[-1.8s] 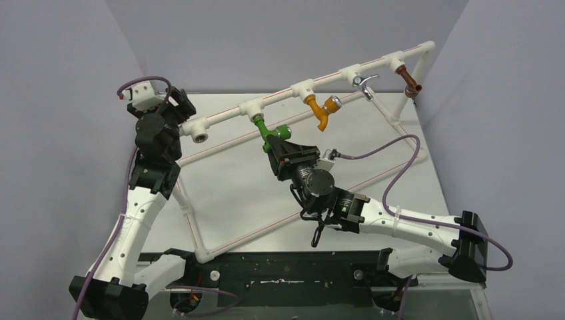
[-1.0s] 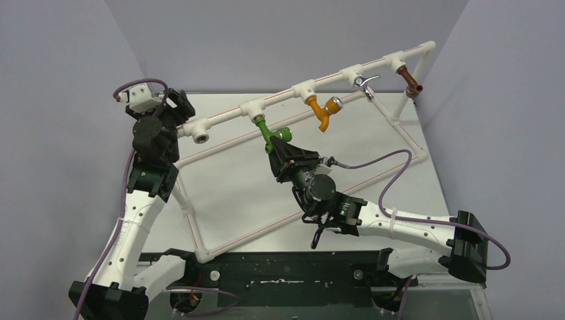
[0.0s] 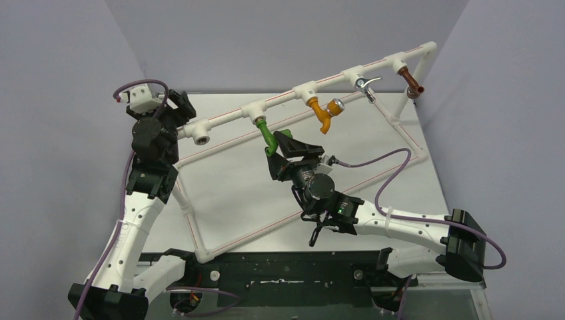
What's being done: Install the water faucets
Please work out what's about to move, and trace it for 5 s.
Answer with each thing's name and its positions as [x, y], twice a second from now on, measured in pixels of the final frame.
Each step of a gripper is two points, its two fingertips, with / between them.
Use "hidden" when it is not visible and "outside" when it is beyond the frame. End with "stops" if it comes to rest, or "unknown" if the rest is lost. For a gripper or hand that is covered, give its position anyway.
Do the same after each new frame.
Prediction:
robot's right gripper: [276, 132]/[268, 146] [287, 134]/[284, 149] [294, 140]/[306, 145] [273, 163]/[293, 137] [272, 177]/[282, 150] [268, 155]/[276, 138] [265, 144]/[271, 134] [265, 140]/[269, 135] [264, 138]/[270, 134] stops

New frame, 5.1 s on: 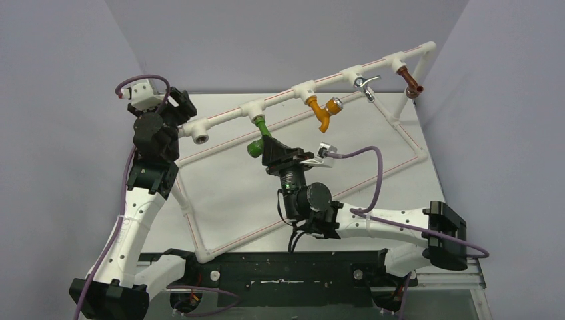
robot's right gripper: [267, 135]/[272, 137] [267, 135]/[269, 139] [268, 136]/[268, 141] [268, 130]/[265, 147] [266, 134]/[268, 153] [261, 147]/[277, 154] [267, 159]/[290, 144] [270, 173]/[284, 141] [268, 161]/[271, 139] [263, 150]/[263, 136] [263, 143]/[263, 139]

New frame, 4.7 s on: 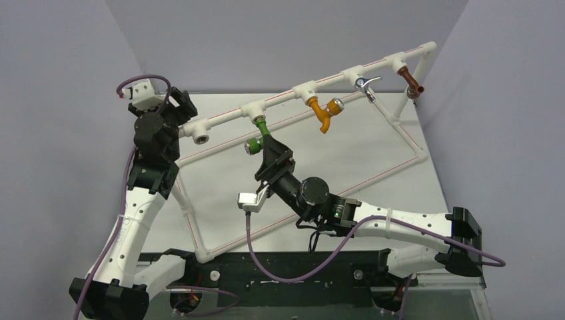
robot's right gripper: [263, 149]/[263, 136] [263, 143]/[264, 138] [263, 141]/[268, 135] [266, 139]/[275, 136] [270, 137]/[276, 138] [273, 135]/[275, 138] [273, 134]/[272, 139] [274, 131]/[273, 145] [280, 135]/[281, 153] [293, 139]/[306, 147] [288, 156]/[312, 140]

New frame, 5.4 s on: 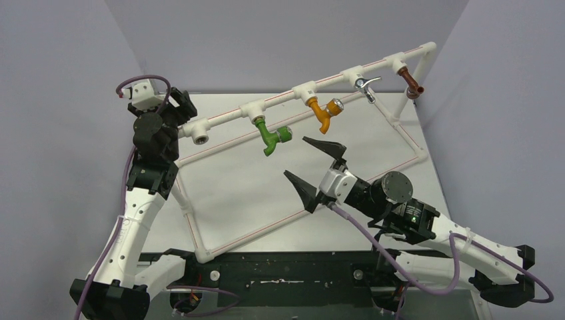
robot's right gripper: [285, 170]/[302, 137] [274, 170]/[278, 144] [270, 153]/[269, 136] [269, 147]/[268, 133] [265, 139]/[265, 133] [263, 138]/[266, 132] [262, 135]/[270, 131] [263, 135]/[271, 133] [266, 134]/[271, 136] stops

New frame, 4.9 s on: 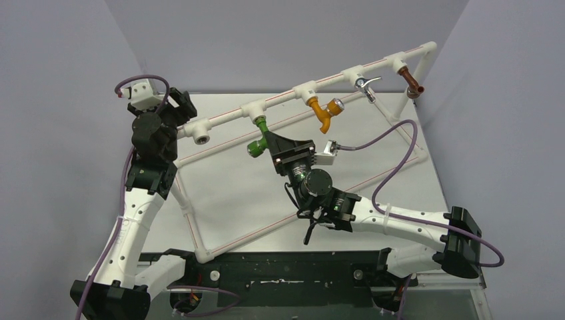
robot's right gripper: [268, 132]/[269, 138] [273, 122]/[277, 138] [276, 122]/[293, 132] [274, 136]/[301, 120] [277, 158]/[288, 127] [273, 160]/[269, 139] [269, 152]/[257, 140] [266, 148]/[257, 139] [267, 142]/[262, 135] [264, 139]/[263, 134] [261, 138]/[268, 132]

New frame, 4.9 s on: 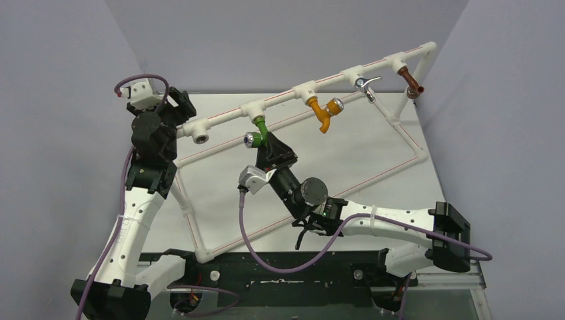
robot's right gripper: [262, 138]/[267, 132] [263, 134]/[273, 131] [266, 133]/[274, 133] [270, 133]/[272, 137] [270, 133]/[270, 138] [276, 132]/[277, 149] [285, 136]/[298, 147] [281, 151]/[310, 133] [279, 163]/[291, 132] [274, 153]/[273, 131] [268, 148]/[263, 132]

